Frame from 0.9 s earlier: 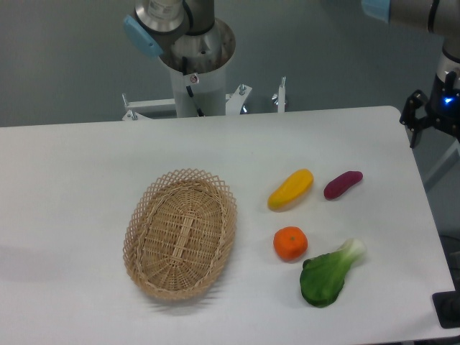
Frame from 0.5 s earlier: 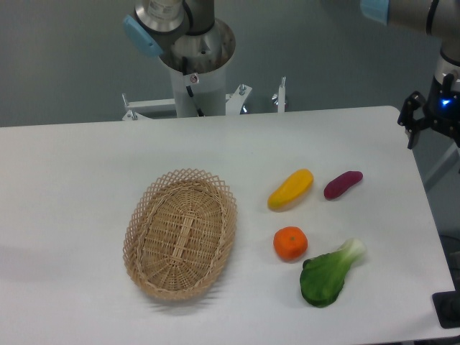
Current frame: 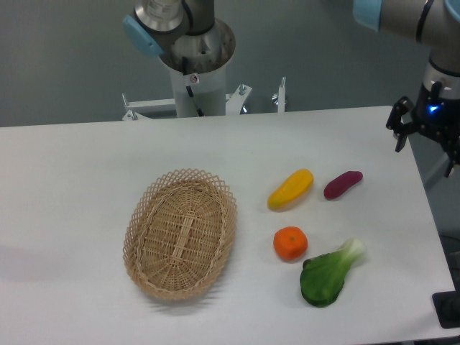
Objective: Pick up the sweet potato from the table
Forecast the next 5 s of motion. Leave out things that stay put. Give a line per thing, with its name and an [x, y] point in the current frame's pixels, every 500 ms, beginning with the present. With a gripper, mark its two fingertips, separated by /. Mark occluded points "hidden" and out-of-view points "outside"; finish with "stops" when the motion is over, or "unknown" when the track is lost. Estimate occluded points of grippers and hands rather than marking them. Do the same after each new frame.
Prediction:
purple sweet potato: [343, 185] [343, 185] [343, 185] [343, 185] [343, 185] [343, 185] [345, 188] [359, 191] [368, 198] [359, 205] [351, 212]
gripper: [449, 172]/[403, 150] [407, 178]/[368, 154] [393, 189]/[365, 161] [375, 190]/[349, 165] [364, 190]/[339, 166] [360, 191]/[340, 173] [356, 188]/[346, 179] [374, 190]/[363, 181] [384, 198]/[370, 189] [366, 213]/[349, 206] [361, 213]/[343, 208]

